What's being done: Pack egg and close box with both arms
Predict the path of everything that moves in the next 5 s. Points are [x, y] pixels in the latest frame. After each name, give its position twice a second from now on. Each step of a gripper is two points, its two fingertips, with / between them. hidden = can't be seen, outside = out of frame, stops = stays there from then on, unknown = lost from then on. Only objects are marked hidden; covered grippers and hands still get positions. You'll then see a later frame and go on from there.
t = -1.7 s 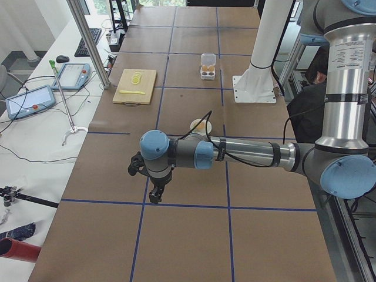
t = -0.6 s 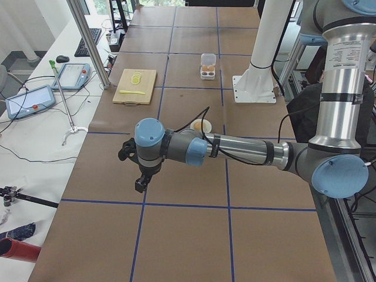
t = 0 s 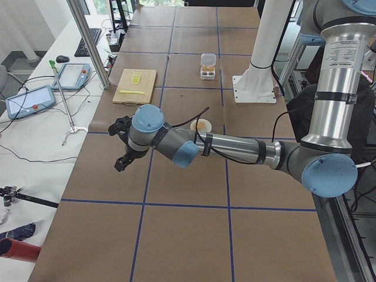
brown egg: [200, 126] [200, 126] [200, 126] [200, 126] [200, 126] [200, 126] [199, 126] [198, 126] [196, 124] [194, 121] [193, 118]
left gripper: [117, 170]/[119, 168] [139, 155]/[142, 154] [161, 141]/[164, 139] [181, 129]/[184, 128] [191, 129]/[195, 127] [199, 129]/[202, 126] [199, 129]/[202, 126] [199, 129]/[202, 126] [198, 127]/[200, 123] [196, 124]/[198, 120] [194, 120]/[196, 117]

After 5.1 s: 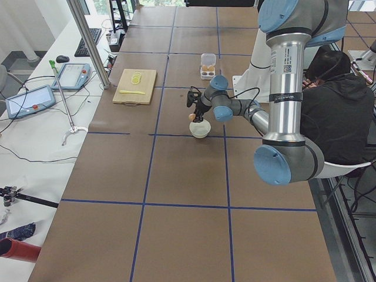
brown egg: [192, 117] [187, 85] [188, 70] [193, 66] [198, 62] [200, 66] [202, 69] hidden hidden hidden [204, 72]
left gripper: [193, 120]/[195, 116] [187, 89]/[189, 85] [188, 74]/[189, 70] [193, 70]/[195, 65] [197, 66]/[199, 62] [199, 69]/[201, 65] [197, 72]/[200, 69] [184, 74]/[186, 71] [170, 75]/[172, 73] [154, 103]/[156, 101] [137, 141]/[140, 139]

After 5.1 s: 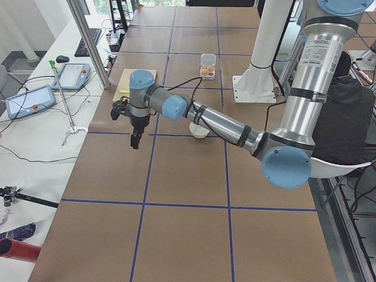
left gripper: [133, 149]/[136, 147] [139, 173]/[141, 171] [144, 198]/[146, 196] [147, 211]/[149, 208] [148, 211]/[150, 209] [149, 212]/[152, 209] [150, 212]/[152, 209] [150, 212]/[153, 209] [151, 212]/[154, 210] stops
right gripper: outside outside outside outside outside outside [203, 61]/[204, 60] [198, 57]/[199, 55] [192, 48]/[192, 46] outside outside

